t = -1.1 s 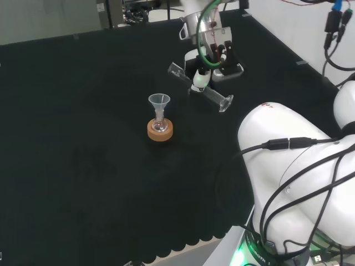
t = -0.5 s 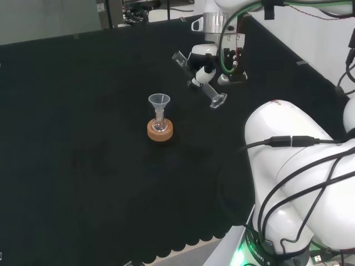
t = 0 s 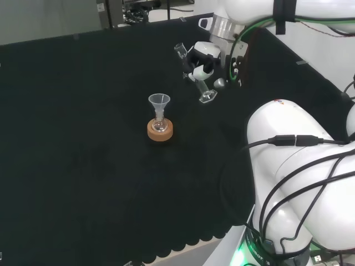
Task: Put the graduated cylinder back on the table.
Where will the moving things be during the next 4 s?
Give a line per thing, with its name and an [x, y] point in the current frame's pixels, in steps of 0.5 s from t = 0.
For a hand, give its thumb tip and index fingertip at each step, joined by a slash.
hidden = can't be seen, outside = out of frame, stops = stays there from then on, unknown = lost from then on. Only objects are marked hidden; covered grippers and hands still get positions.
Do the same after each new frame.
clear graduated cylinder: [194, 73] [190, 72] [187, 73] [187, 74] [186, 75] stops
five-fingered robot hand: [186, 77]/[186, 64] [182, 76]/[183, 64] [179, 76]/[181, 65] [178, 76]/[181, 66] [178, 78]/[180, 68] [178, 79]/[180, 69] [179, 78]/[178, 67] [181, 75]/[181, 59] [182, 66]/[186, 47]

